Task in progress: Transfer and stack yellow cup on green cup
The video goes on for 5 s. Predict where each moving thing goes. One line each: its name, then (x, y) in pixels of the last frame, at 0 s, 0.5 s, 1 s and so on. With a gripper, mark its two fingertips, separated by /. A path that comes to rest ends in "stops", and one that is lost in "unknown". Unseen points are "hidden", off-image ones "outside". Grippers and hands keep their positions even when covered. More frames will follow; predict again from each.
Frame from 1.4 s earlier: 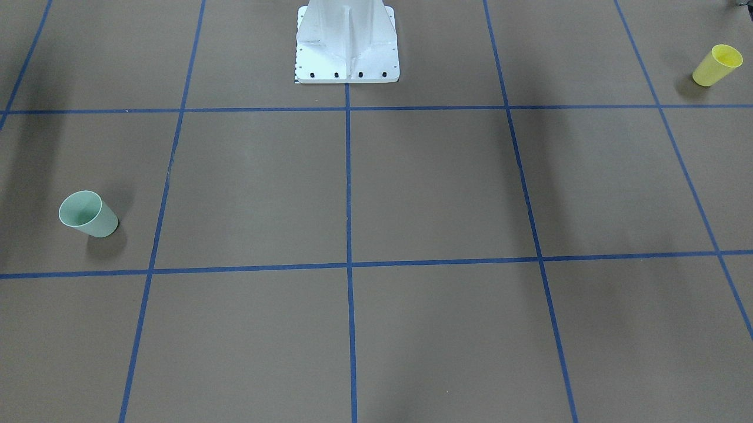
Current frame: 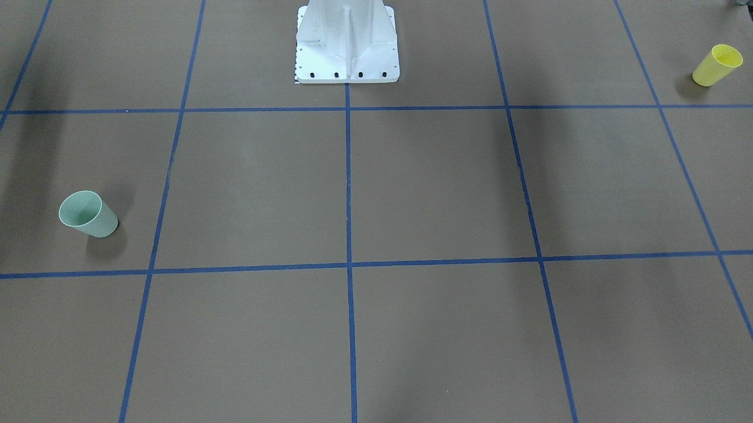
robot's left gripper: outside outside outside outside outside outside outside outside/(749, 81) (739, 42)/(720, 79) (701, 38)/(691, 78) (697, 44)/(698, 82)

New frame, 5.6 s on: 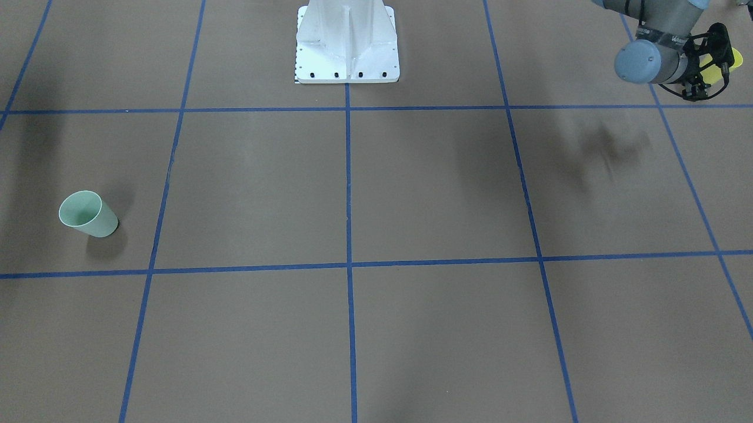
yellow cup: (717, 66) (717, 66) (717, 66) (717, 66) (717, 66) (717, 66) (717, 66) (717, 65) (719, 63) (724, 58) (728, 53)
robot's left gripper: (697, 51)/(706, 86) (688, 58)/(704, 89) (692, 61)/(711, 90) (702, 58)/(722, 85) (708, 56)/(728, 83) (708, 57)/(728, 83) (706, 57)/(727, 83) (704, 57)/(726, 82) (703, 54)/(726, 78) (705, 53)/(727, 75) (714, 49)/(732, 66)

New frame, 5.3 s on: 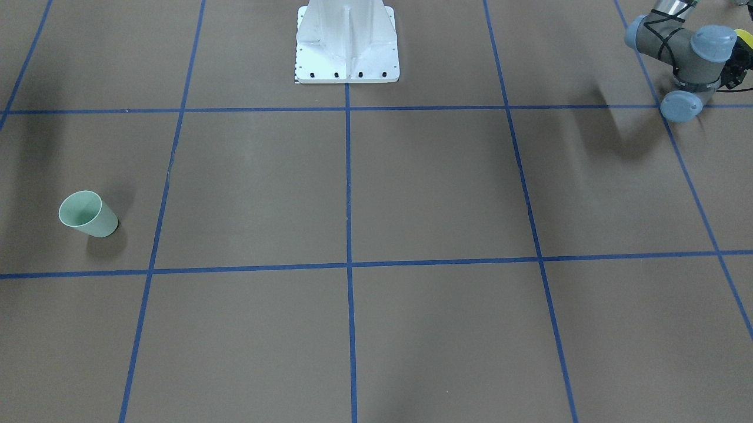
yellow cup: (731, 51) hidden hidden hidden hidden (671, 258) (593, 260) (462, 203) (412, 178) (407, 171) (400, 162)
robot's left gripper: (720, 42)/(738, 60) outside outside outside outside/(738, 219) (703, 251)/(668, 263) (602, 267)/(562, 265) (445, 216)/(409, 199) (422, 183)/(394, 157) (418, 186)/(393, 159) (408, 182)/(384, 155)
robot's right gripper: outside outside outside outside outside outside outside outside outside (87, 195)/(42, 209) (182, 188)/(139, 205)

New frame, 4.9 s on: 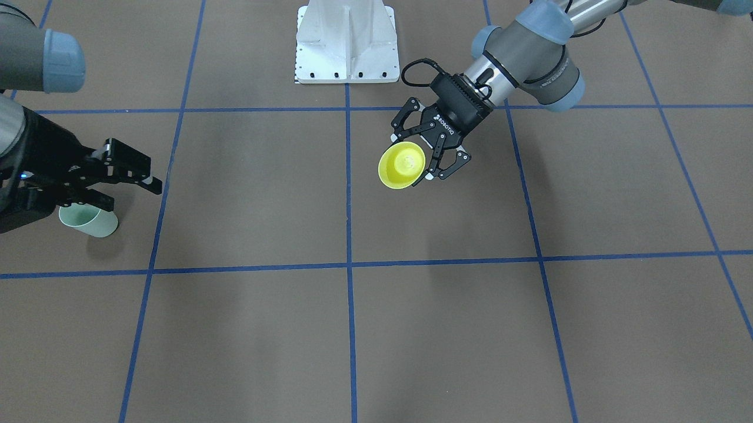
yellow cup: (404, 165) (383, 154) (363, 143) (342, 133) (341, 132) (339, 132) (336, 132) (335, 132) (335, 132) (333, 134) (325, 141)
robot's left gripper: (411, 183)/(387, 157) (393, 176)/(370, 148) (367, 168)/(349, 140) (346, 155)/(333, 126) (344, 156)/(332, 126) (342, 155)/(329, 125) (339, 155)/(327, 125) (339, 155)/(326, 125) (338, 155)/(325, 125) (338, 154)/(325, 125) (343, 159)/(324, 122)
robot's right gripper: (164, 190)/(120, 206) (260, 169)/(218, 191) (309, 149)/(270, 172) (336, 139)/(301, 159) (336, 140)/(305, 158) (334, 142)/(307, 157) (333, 142)/(310, 154) (326, 145)/(317, 150) (324, 145)/(319, 148) stops

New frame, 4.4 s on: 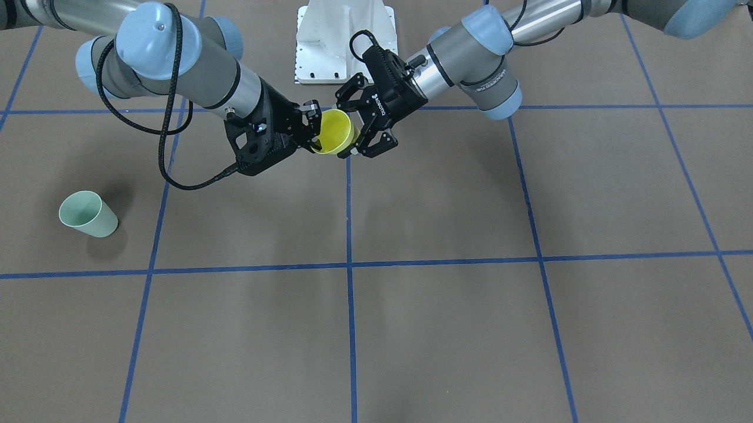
yellow cup: (335, 132) (327, 139) (320, 147) (311, 154) (221, 209) (152, 210) (86, 206) (53, 200) (60, 201) (68, 203) (75, 205)
robot's left gripper: (338, 154)/(325, 125) (339, 157)/(325, 126) (344, 159)/(324, 118) (345, 155)/(324, 113) (358, 159)/(336, 118) (406, 185)/(379, 148) (444, 203)/(408, 170) (468, 206)/(429, 176) stops
robot's right gripper: (322, 146)/(320, 147) (320, 145)/(317, 147) (318, 146)/(316, 146) (296, 162)/(295, 162) (209, 212)/(207, 212) (109, 244)/(107, 244) (41, 223)/(38, 223) (34, 202)/(32, 202) (41, 202)/(38, 202) (50, 203)/(48, 204) (50, 204)/(48, 204)

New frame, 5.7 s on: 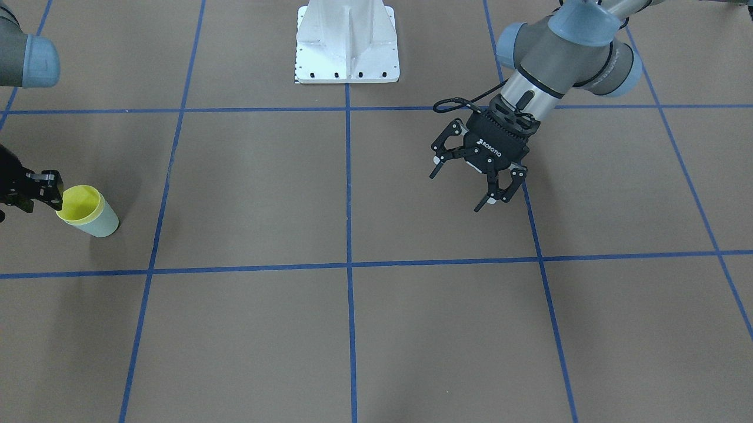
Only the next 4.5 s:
robot's left gripper: (474, 209)/(434, 179) (505, 221)/(461, 193) (652, 242)/(594, 221) outside/(713, 207) outside/(749, 187) outside outside outside stops
robot's right gripper: (63, 206)/(46, 208) (78, 201)/(25, 206) (54, 205)/outside outside outside outside outside outside outside outside

